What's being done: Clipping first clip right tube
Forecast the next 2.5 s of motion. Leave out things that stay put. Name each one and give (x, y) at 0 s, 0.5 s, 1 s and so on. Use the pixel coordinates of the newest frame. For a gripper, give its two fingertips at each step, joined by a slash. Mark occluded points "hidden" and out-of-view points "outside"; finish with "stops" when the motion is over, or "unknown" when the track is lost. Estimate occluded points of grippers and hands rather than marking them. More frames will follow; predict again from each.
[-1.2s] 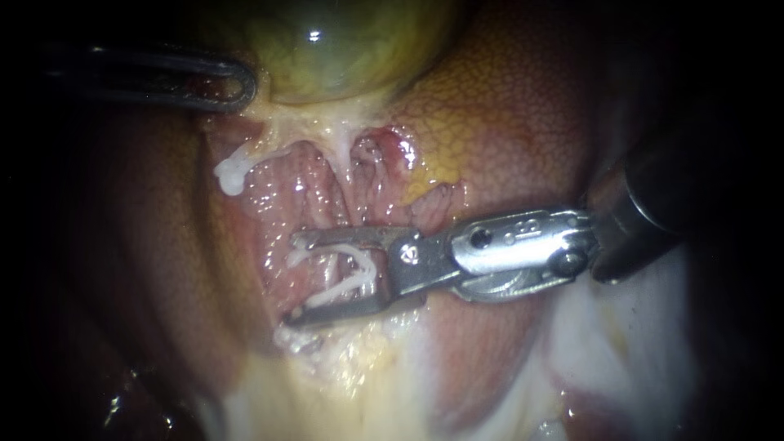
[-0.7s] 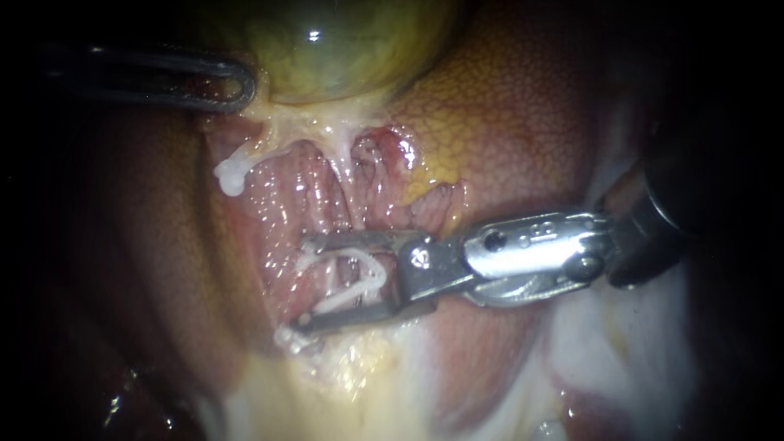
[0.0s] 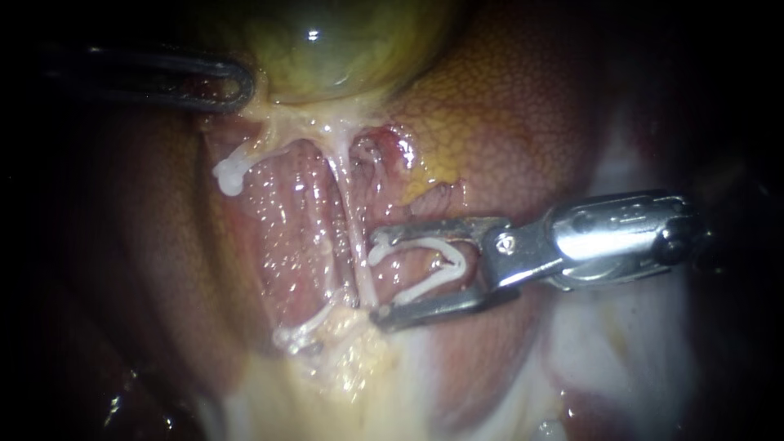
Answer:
white surgical clip: (420, 269) (421, 263) (382, 272) (374, 307) (366, 307) (359, 306)
right gripper: (372, 236)/(376, 322) (376, 234)/(380, 311) (334, 249)/(348, 320) (318, 287)/(341, 363) (311, 299)/(326, 350) (303, 312)/(310, 338)

